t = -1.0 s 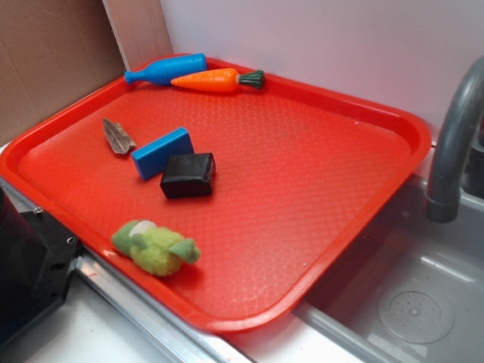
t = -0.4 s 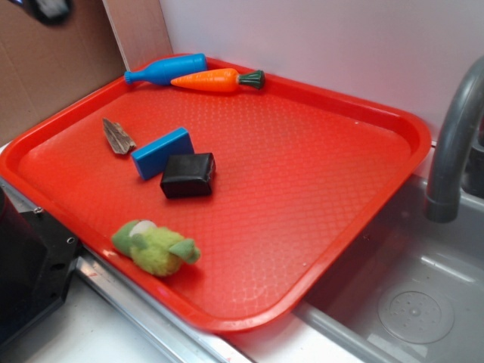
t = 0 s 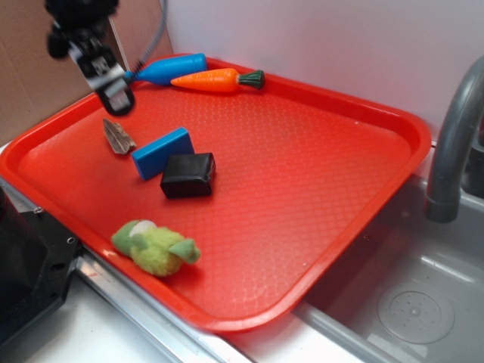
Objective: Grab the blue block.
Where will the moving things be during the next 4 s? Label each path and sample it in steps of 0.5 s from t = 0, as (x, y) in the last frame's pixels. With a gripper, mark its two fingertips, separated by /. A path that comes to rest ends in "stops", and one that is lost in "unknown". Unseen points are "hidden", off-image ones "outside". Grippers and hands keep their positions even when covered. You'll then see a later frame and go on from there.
blue block: (163, 154) (163, 152) (163, 149) (179, 148) (179, 149) (181, 148) (183, 148) (184, 147) (121, 102)
black box: (188, 175) (188, 175) (188, 175) (193, 179) (196, 178) stops
robot's right gripper: (104, 82)/(122, 102) (141, 136)/(158, 165) (142, 143)/(154, 167) (168, 148)/(175, 173) (152, 112)/(146, 150) (151, 103)/(135, 141) (174, 139)/(166, 174) (191, 153)/(187, 174) (120, 111)/(124, 127)

